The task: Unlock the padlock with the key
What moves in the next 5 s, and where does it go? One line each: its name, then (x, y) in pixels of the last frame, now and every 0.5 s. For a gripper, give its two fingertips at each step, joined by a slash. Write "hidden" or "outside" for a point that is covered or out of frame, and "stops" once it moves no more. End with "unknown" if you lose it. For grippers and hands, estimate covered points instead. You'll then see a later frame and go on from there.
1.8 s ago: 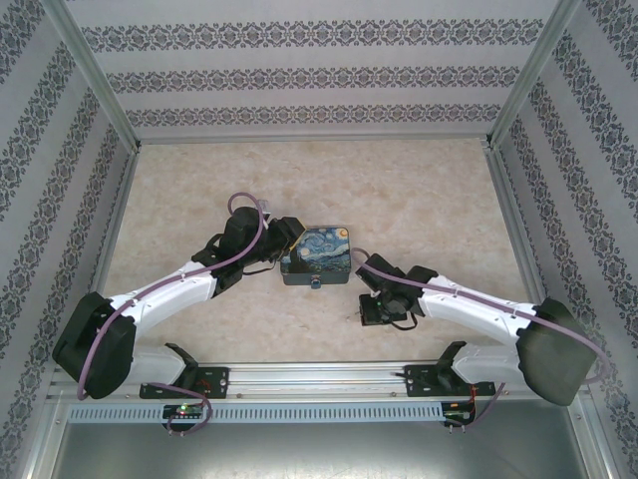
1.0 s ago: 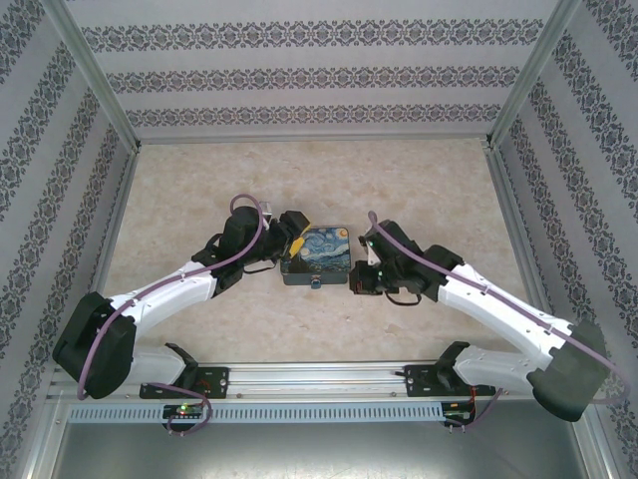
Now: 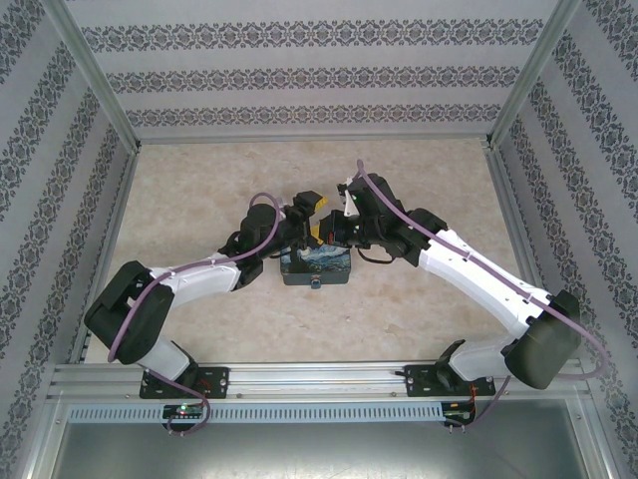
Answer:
small silver key: hidden (325, 229) (326, 228) (326, 228) (328, 228) (334, 220) (339, 213) (341, 215) stops
robot's left gripper: (329, 224)/(327, 200) (329, 216)/(327, 200) (329, 214)/(327, 203) (329, 211)/(328, 206) (330, 209)/(330, 209) (336, 204)/(336, 204) (341, 204)/(341, 204) (345, 205)/(345, 205) stops
robot's right gripper: (320, 232)/(321, 232) (327, 232)/(328, 233) (328, 231)/(329, 231) (328, 230)/(329, 231) (329, 231)/(329, 231) (362, 235)/(373, 242) (358, 218)/(365, 225) (347, 208)/(352, 213) (344, 211)/(349, 215) (343, 219)/(347, 222) (343, 220)/(347, 223)

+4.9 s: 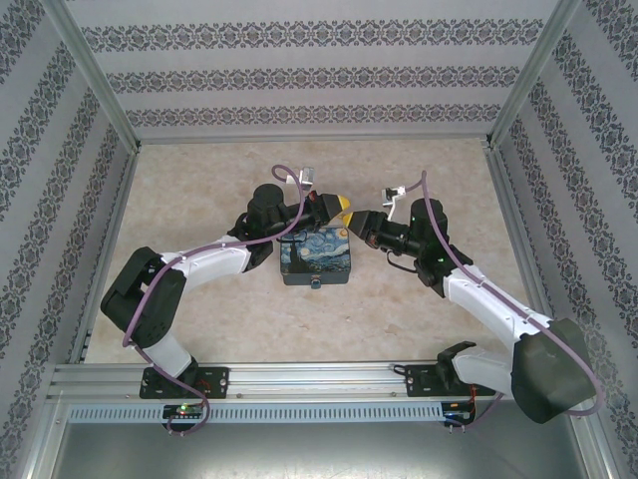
small silver key: (345, 215) (345, 217) (346, 219) (345, 220) (342, 222) (339, 221) (339, 221) (337, 221) (336, 219) (335, 218) (332, 216)
robot's left gripper: (348, 203)/(348, 203) (348, 203)/(348, 203) (340, 206)/(345, 199) (325, 211)/(328, 200) (330, 208)/(330, 201) (334, 215)/(334, 208) (337, 215)/(337, 210) (337, 215)/(337, 212) (337, 213)/(337, 213) (330, 210)/(330, 210) (326, 204)/(326, 204)
robot's right gripper: (343, 220)/(347, 223) (340, 218)/(343, 220) (344, 218)/(344, 218) (349, 220)/(350, 221) (348, 221)/(348, 222) (346, 220)/(346, 220) (344, 220)/(344, 220) (343, 220)/(344, 221) (343, 219)/(344, 222) (370, 208)/(377, 222) (350, 220)/(357, 227)

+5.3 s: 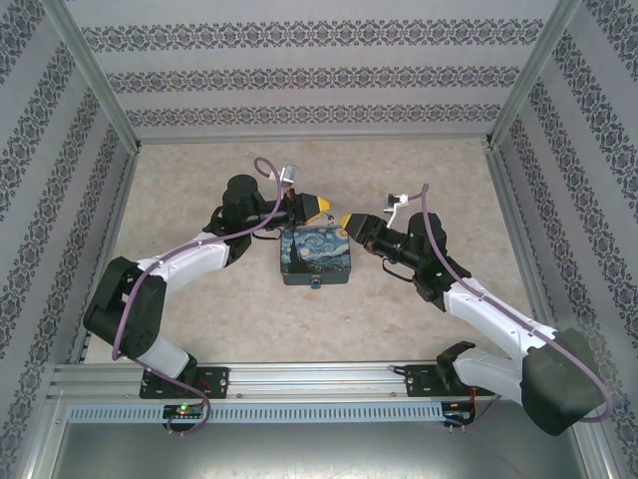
Starry Night tin box: (315, 255) (315, 255) (315, 255) (315, 255) (315, 255) (315, 255) (315, 255) (315, 255) (316, 253) (317, 247) (318, 240)
small silver key: (330, 216) (330, 216) (329, 217) (327, 217) (326, 218) (326, 219) (336, 233) (338, 247) (336, 251) (334, 249) (333, 244)
robot's left gripper: (328, 206)/(328, 206) (329, 209)/(329, 209) (328, 207)/(328, 207) (328, 207)/(328, 207) (327, 208)/(327, 208) (325, 209)/(327, 205) (294, 240)/(312, 232) (281, 301)/(304, 300) (297, 291)/(319, 295) (308, 278)/(329, 283) (306, 266)/(327, 272)
robot's right gripper: (342, 220)/(348, 225) (334, 214)/(339, 219) (331, 214)/(335, 218) (329, 216)/(332, 219) (329, 217)/(330, 218) (329, 217)/(329, 217) (342, 229)/(342, 230) (343, 246)/(343, 247) (340, 252)/(341, 253) (337, 240)/(338, 240) (335, 233)/(335, 234)

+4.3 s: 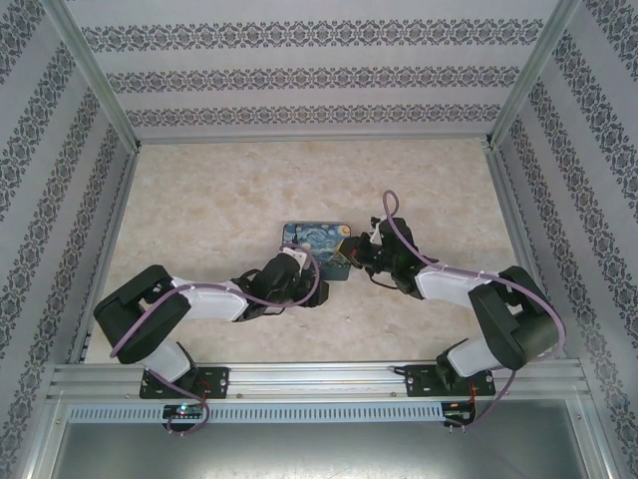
Starry Night tin box: (316, 250) (317, 243) (319, 235) (320, 228) (320, 226) (321, 226) stops
small silver key: (335, 251) (333, 246) (332, 241) (330, 236) stops
robot's left gripper: (304, 284)/(326, 289) (310, 270)/(330, 276) (298, 262)/(320, 268) (318, 258)/(338, 263) (316, 257)/(333, 258) (307, 245)/(324, 244) (302, 252)/(321, 254) (304, 247)/(323, 250) (311, 248)/(328, 250) (312, 250)/(326, 249) (312, 248)/(323, 245)
robot's right gripper: (338, 247)/(338, 248) (334, 234)/(335, 234) (336, 233)/(336, 234) (334, 232)/(334, 232) stops

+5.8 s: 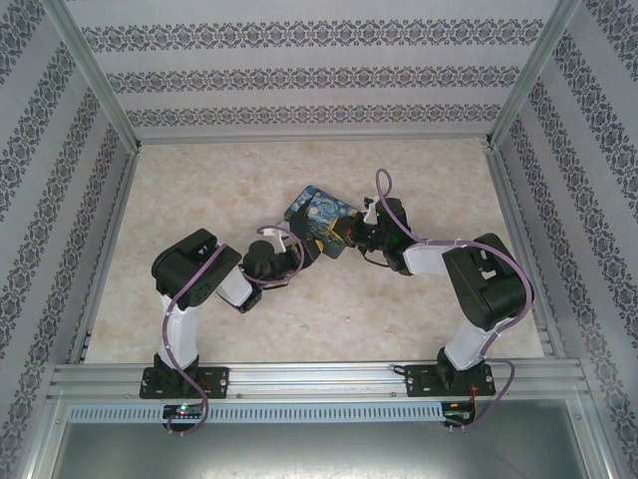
Starry Night tin box: (323, 221) (323, 221) (321, 222) (319, 224) (317, 226) (317, 230) stops
small silver key: (327, 233) (327, 233) (329, 247) (332, 261) (333, 272) (330, 272) (328, 267) (324, 264) stops
robot's left gripper: (312, 249)/(321, 245) (311, 247)/(317, 244) (312, 246)/(314, 245) (311, 248)/(312, 247) (307, 248)/(308, 248) (310, 254)/(310, 253) (311, 254)/(312, 253) stops
robot's right gripper: (331, 228)/(331, 228) (330, 228)/(331, 228) (330, 227)/(331, 228) (333, 228)/(334, 229) (338, 275)/(338, 275) (331, 271)/(332, 272) (333, 267)/(333, 267) (329, 263)/(329, 263) stops

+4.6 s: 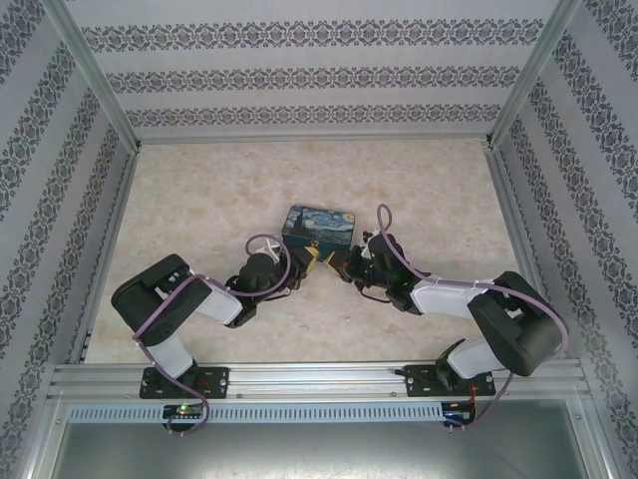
Starry Night tin box: (318, 234) (318, 234) (319, 234) (319, 232) (320, 227) (322, 227) (324, 229) (325, 231) (327, 233) stops
small padlock: (315, 249) (315, 249) (316, 249) (318, 247) (320, 243) (323, 244) (327, 246) (330, 249) (332, 253) (330, 257) hidden
small silver key: (321, 261) (321, 260) (322, 259) (323, 256) (325, 252) (328, 251) (334, 252) (339, 255) (341, 260) (337, 262) hidden
robot's left gripper: (315, 254)/(316, 253) (315, 254)/(315, 253) (316, 254)/(316, 254) (320, 252)/(320, 251) (322, 246)/(322, 245) (327, 248)/(327, 247) (329, 247)/(329, 246) (333, 255)/(333, 255) (333, 258)/(333, 258) (330, 264)/(330, 263) (332, 267)/(332, 267)
robot's right gripper: (327, 261)/(327, 261) (329, 258)/(329, 258) (329, 258)/(329, 258) (331, 255)/(331, 255) (332, 249)/(332, 249) (337, 246)/(338, 247) (337, 245)/(337, 245) (340, 237)/(346, 249) (350, 254)/(360, 265) (345, 270)/(361, 267) (342, 281)/(354, 274)

